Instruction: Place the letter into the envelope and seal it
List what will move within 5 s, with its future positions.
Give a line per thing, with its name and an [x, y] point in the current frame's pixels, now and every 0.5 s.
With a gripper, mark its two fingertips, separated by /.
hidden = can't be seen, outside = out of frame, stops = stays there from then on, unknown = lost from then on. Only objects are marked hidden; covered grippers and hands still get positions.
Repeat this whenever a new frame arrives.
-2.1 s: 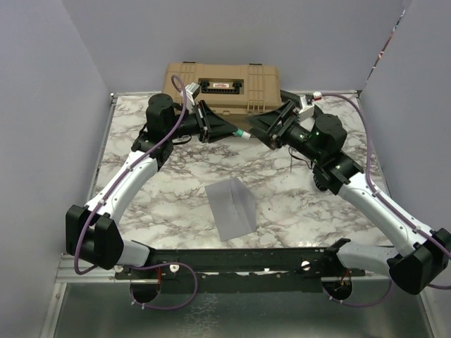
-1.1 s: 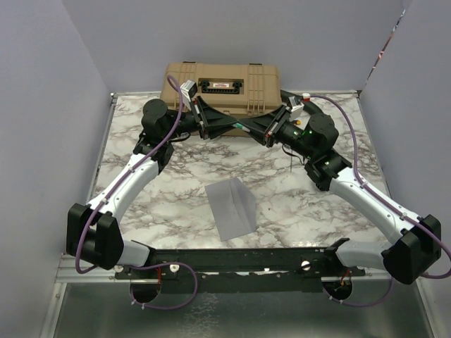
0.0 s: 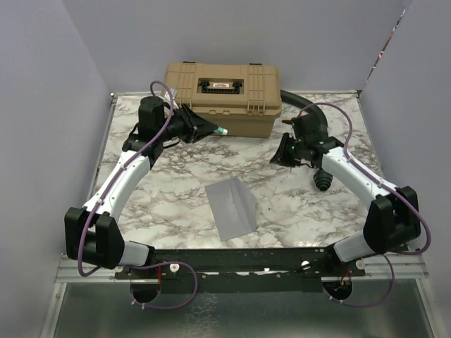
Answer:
green and white glue stick: [216, 130] [223, 145] [224, 149] [229, 156] [239, 164] [242, 167] [244, 162] [241, 138] [240, 133] [241, 137] [243, 142]
robot's left gripper: [216, 128]/[217, 126] [224, 146]/[227, 144] [224, 148]/[226, 146] [224, 150]/[226, 149] [240, 162]/[242, 161] [244, 167]/[246, 166] [244, 159]/[251, 156] [240, 137]/[249, 133] [244, 132]/[246, 132] [245, 132]/[246, 132] [248, 143]/[249, 144]
robot's right gripper: [273, 162]/[276, 163] [284, 184]/[287, 185] [281, 184]/[289, 186] [280, 176]/[293, 179] [254, 166]/[263, 161] [243, 180]/[249, 173] [243, 170]/[244, 169] [238, 147]/[239, 146] [236, 143]/[237, 143] [237, 150]/[246, 145] [242, 136]/[248, 130]

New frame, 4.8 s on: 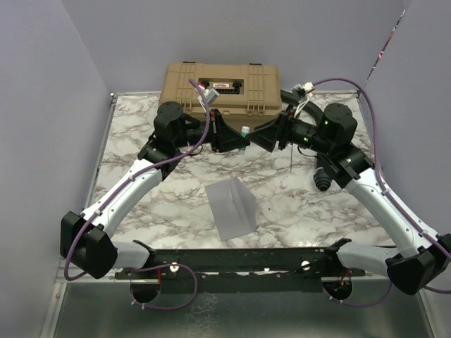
green and white glue stick: [243, 141] [242, 144] [234, 133] [238, 147] [241, 162] [237, 166] [234, 166] [233, 167] [232, 169] [234, 148] [235, 143]
robot's left gripper: [248, 140]/[249, 141] [249, 144]/[250, 145] [235, 131]/[238, 132] [234, 142]/[237, 143] [247, 165]/[248, 167] [241, 168]/[241, 170] [238, 167]/[239, 169] [236, 168]/[236, 169] [235, 171]/[235, 172] [235, 160]/[236, 162] [240, 142]/[242, 144]
robot's right gripper: [246, 136]/[253, 129] [241, 132]/[243, 130] [238, 123]/[239, 123] [243, 132]/[257, 135] [240, 159]/[244, 150] [244, 171]/[243, 165] [244, 175]/[242, 165] [240, 175]/[241, 166] [238, 168]/[238, 162] [236, 153]/[236, 153] [243, 135]/[249, 140]

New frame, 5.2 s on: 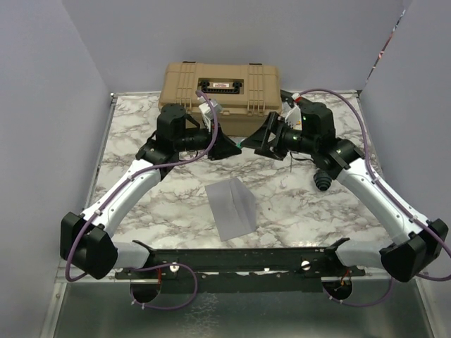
green and white glue stick: [236, 149] [243, 173] [243, 178] [244, 163] [246, 159] [248, 169] [248, 174] [248, 168] [249, 160] [251, 161] [252, 163]
robot's left gripper: [240, 148]/[242, 150] [248, 173]/[247, 176] [246, 179]/[245, 182] [247, 160]/[248, 163] [248, 154]/[249, 156] [252, 172]/[251, 175] [251, 174]/[251, 177] [251, 175]/[250, 178] [250, 160]/[252, 162] [253, 164]/[254, 166] [254, 164]/[254, 166]
robot's right gripper: [242, 144]/[254, 151] [248, 174]/[250, 168] [250, 178]/[250, 175] [250, 156]/[250, 156] [247, 147]/[259, 155] [253, 166]/[258, 159] [253, 173]/[256, 165] [252, 169]/[252, 169] [254, 153]/[254, 154] [250, 152]/[262, 158] [250, 158]/[253, 160]

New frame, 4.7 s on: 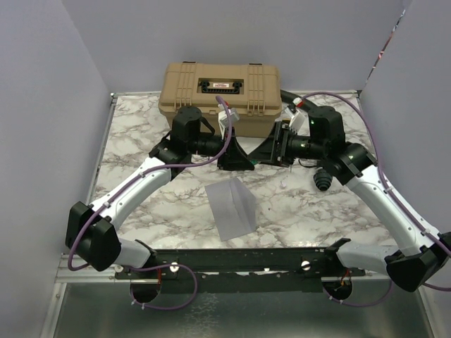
green and white glue stick: [252, 163] [252, 163] [258, 157] [261, 155] [259, 151] [259, 152] [258, 154] [256, 152] [258, 148] [256, 147] [234, 172]
robot's left gripper: [254, 164]/[254, 167] [253, 164]/[254, 166] [250, 152]/[256, 163] [254, 152]/[256, 155] [253, 155]/[255, 156] [253, 156]/[254, 156] [253, 157]/[253, 157] [253, 157]/[253, 157] [253, 156]/[253, 158] [233, 152]/[244, 159] [219, 184]/[220, 184]
robot's right gripper: [249, 156]/[258, 160] [251, 159]/[253, 160] [265, 150]/[267, 151] [267, 151]/[268, 152] [265, 147]/[266, 148] [264, 148]/[265, 149] [254, 148]/[258, 155] [248, 151]/[250, 153] [251, 151]/[252, 152] [254, 137]/[256, 139] [229, 175]/[233, 175]

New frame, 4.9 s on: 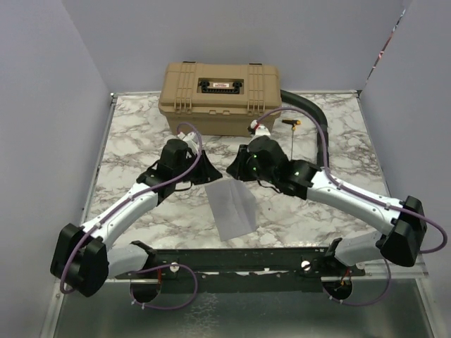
robot's left gripper: [220, 175]/[222, 175] [219, 191]/[219, 191] [222, 189]/[222, 189] [218, 195]/[218, 195] [217, 195]/[217, 195] [219, 188]/[219, 188] stops
robot's right gripper: [231, 168]/[234, 168] [225, 200]/[229, 199] [234, 203]/[238, 202] [228, 200]/[231, 199] [225, 201]/[229, 200] [225, 204]/[229, 203] [234, 209]/[238, 208] [229, 201]/[233, 201] [227, 208]/[231, 208] [235, 211]/[239, 211] [233, 200]/[236, 200]

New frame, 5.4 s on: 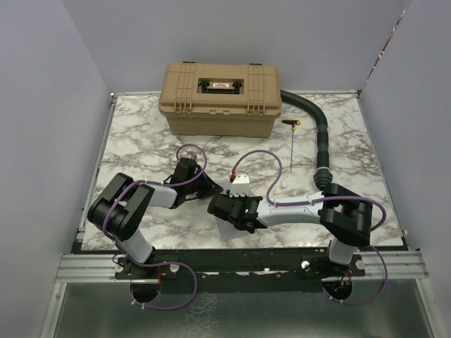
robot's right gripper: [232, 209]/[236, 209] [237, 210]/[240, 210] [234, 197]/[238, 196] [234, 193]/[238, 193] [231, 198]/[234, 197] [226, 197]/[230, 196] [226, 204]/[229, 203] [226, 196]/[230, 195] [227, 210]/[231, 209] [229, 197]/[233, 197] [232, 209]/[236, 209]

